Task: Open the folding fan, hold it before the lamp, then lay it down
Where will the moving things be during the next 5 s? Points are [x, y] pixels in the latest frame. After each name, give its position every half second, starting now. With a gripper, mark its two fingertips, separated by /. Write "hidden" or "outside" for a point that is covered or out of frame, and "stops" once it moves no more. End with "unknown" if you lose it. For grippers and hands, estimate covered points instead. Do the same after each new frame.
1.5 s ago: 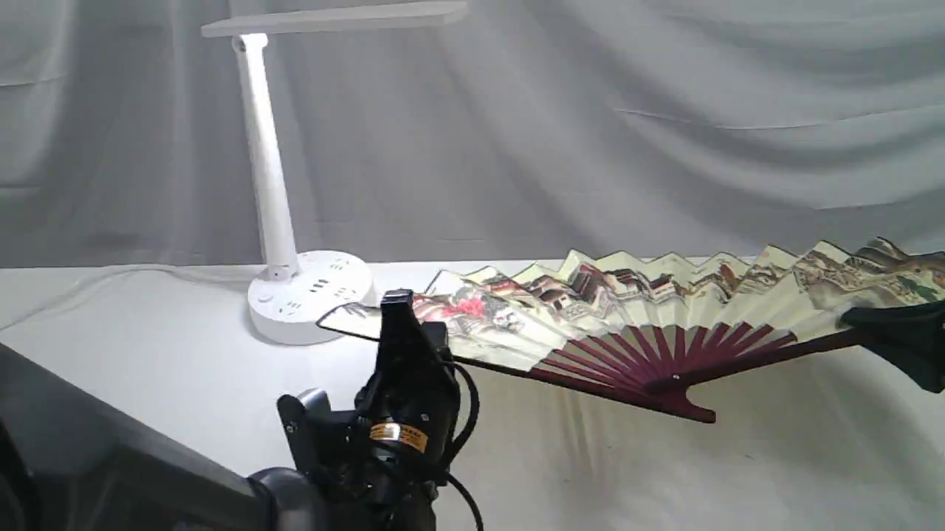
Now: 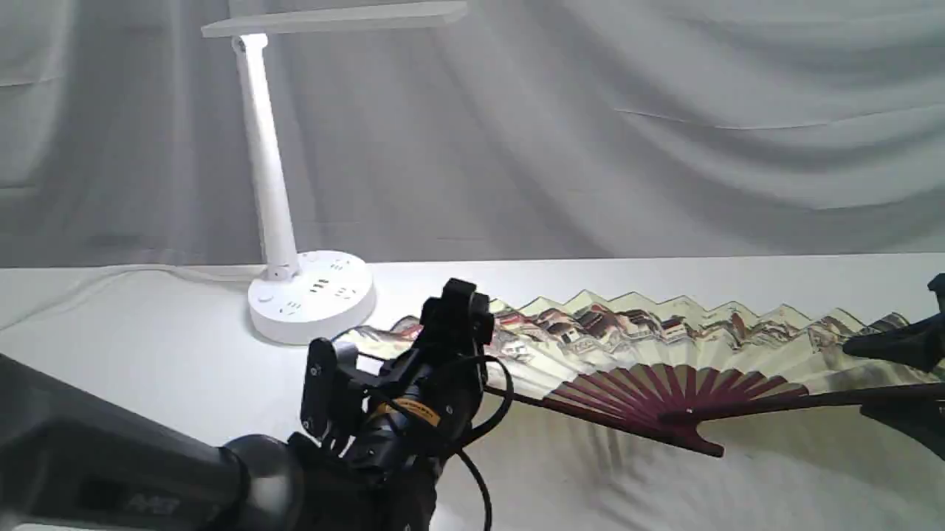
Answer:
painted folding fan: [645, 364] [645, 374] [644, 384] [643, 391] stops
robot's left gripper: [467, 367]/[482, 296] [459, 387]/[485, 317] [463, 403]/[493, 333] [433, 413]/[476, 347] [360, 442]/[413, 396] [268, 408]/[268, 408] [102, 452]/[102, 452] [43, 468]/[43, 468] [47, 469]/[47, 469] [54, 447]/[54, 447] [12, 368]/[12, 368]
robot's right gripper: [845, 347]/[864, 406] [849, 383]/[878, 440] [879, 434]/[925, 482] [878, 448]/[927, 495] [880, 421]/[929, 465] [794, 433]/[852, 449] [806, 427]/[866, 433] [904, 441]/[930, 436] [903, 440]/[903, 440] [901, 445]/[901, 445] [917, 441]/[917, 441]

